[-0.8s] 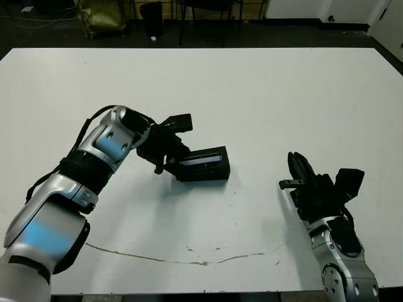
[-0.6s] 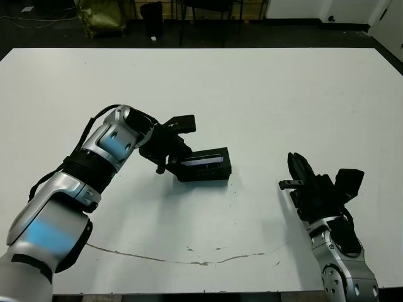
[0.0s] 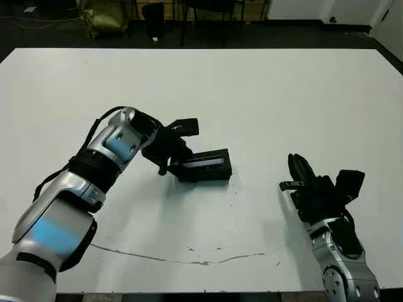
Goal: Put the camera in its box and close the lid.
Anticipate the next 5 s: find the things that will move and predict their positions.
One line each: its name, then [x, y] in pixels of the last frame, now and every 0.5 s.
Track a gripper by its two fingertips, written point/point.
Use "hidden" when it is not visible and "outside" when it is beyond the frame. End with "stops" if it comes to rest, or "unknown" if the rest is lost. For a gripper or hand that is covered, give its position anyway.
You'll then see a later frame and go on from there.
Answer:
left gripper: [162, 174]/[195, 181] [165, 176]/[196, 182] [167, 176]/[198, 182] [184, 177]/[208, 185] [198, 184]/[219, 197] [199, 180]/[227, 188] [197, 168]/[231, 169] [190, 161]/[222, 144] [186, 165]/[204, 128] [196, 175]/[204, 137] [206, 185]/[204, 146]
right gripper: [280, 186]/[296, 154] [280, 187]/[296, 155] [281, 186]/[298, 155] [284, 186]/[302, 155] [285, 186]/[302, 155] [285, 186]/[303, 156] [285, 187]/[303, 158] [284, 189]/[302, 160] [282, 189]/[300, 160] stops

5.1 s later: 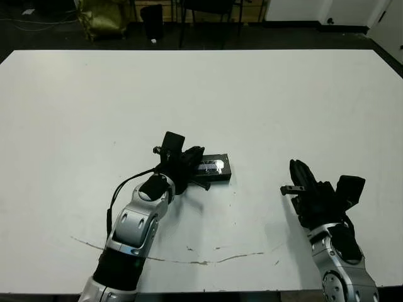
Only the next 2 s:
left gripper: [208, 187]/[204, 148] [205, 184]/[199, 144] [194, 182]/[185, 140] [153, 180]/[132, 137] [112, 177]/[79, 133]
right gripper: [281, 190]/[297, 160] [280, 191]/[297, 159] [280, 190]/[297, 157] [282, 181]/[304, 146] [284, 172]/[310, 135]

